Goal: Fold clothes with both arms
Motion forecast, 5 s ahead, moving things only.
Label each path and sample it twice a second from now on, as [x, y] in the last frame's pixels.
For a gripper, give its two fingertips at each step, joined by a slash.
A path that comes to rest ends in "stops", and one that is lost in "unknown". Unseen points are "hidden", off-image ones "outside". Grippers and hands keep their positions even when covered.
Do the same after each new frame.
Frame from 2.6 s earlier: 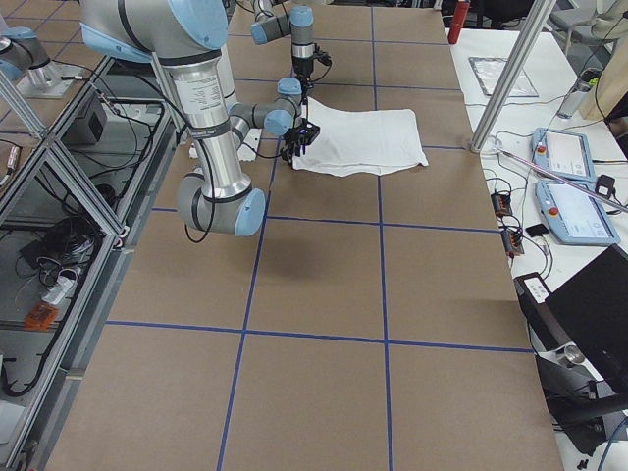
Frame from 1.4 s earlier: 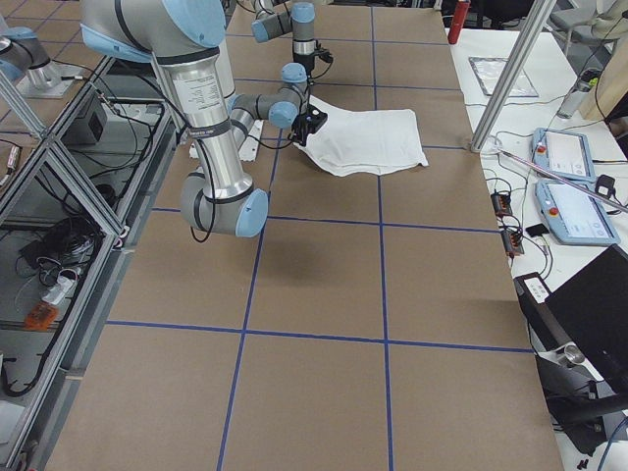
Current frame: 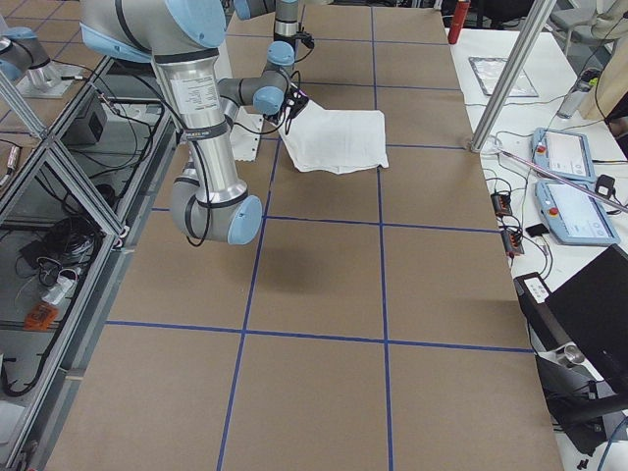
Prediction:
white shirt: [334, 137] [338, 139] [343, 140] [348, 140] [353, 141] stops
robot's left gripper: [290, 87]/[290, 87] [314, 84]/[314, 84] [336, 85]/[337, 86] [351, 90]/[352, 90] [364, 97]/[365, 98] [369, 99]/[370, 100] [369, 99]/[370, 100] [373, 87]/[383, 93] [377, 77]/[387, 84] [380, 65]/[389, 72] [380, 47]/[383, 56]
robot's right gripper: [286, 124]/[285, 125] [313, 121]/[312, 122] [344, 122]/[343, 123] [363, 125]/[361, 126] [366, 133]/[365, 135] [366, 138]/[364, 139] [367, 134]/[365, 136] [378, 123]/[367, 135] [362, 115]/[354, 132] [363, 120]/[361, 136] [386, 139]/[390, 156]

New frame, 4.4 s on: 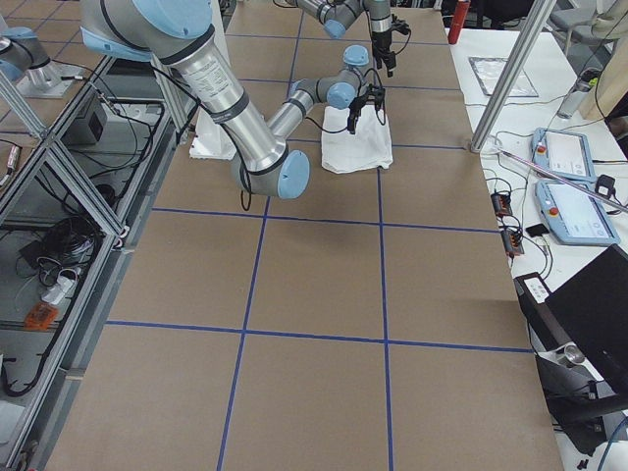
robot's left gripper: [381, 67]/[390, 75] [379, 55]/[385, 64] [382, 18]/[382, 28] outside/[374, 0] outside outside/[357, 1] outside outside stops
robot's right gripper: [360, 118]/[356, 135] [379, 130]/[381, 146] [399, 174]/[407, 193] [384, 232]/[395, 258] [365, 250]/[373, 278] [369, 268]/[376, 297] [360, 288]/[358, 322] [344, 295]/[341, 332] [335, 304]/[331, 341] [337, 305]/[333, 341] [338, 301]/[333, 336]

